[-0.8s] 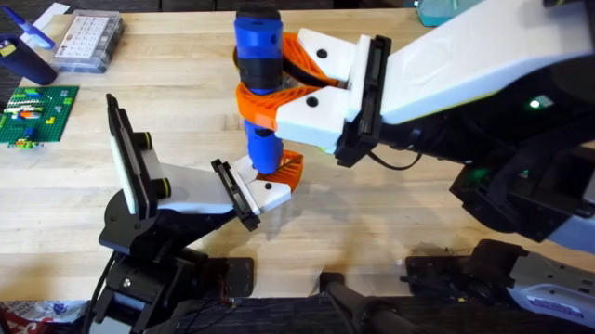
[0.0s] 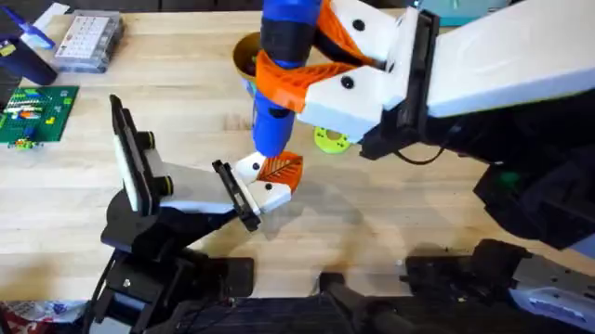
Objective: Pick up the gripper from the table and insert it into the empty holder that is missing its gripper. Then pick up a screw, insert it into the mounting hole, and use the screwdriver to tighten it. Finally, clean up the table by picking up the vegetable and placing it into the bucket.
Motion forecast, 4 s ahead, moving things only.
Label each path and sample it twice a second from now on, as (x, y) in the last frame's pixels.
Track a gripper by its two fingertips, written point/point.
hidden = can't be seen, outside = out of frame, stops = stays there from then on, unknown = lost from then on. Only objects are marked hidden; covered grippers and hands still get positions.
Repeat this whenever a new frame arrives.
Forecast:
blue electric screwdriver: (283, 61) (275, 66) (267, 70) (258, 74) (257, 77) stops
right gripper: (259, 58)/(287, 11) (251, 64)/(277, 16) (243, 69)/(267, 22) (235, 74)/(258, 27) (233, 76)/(255, 29) stops

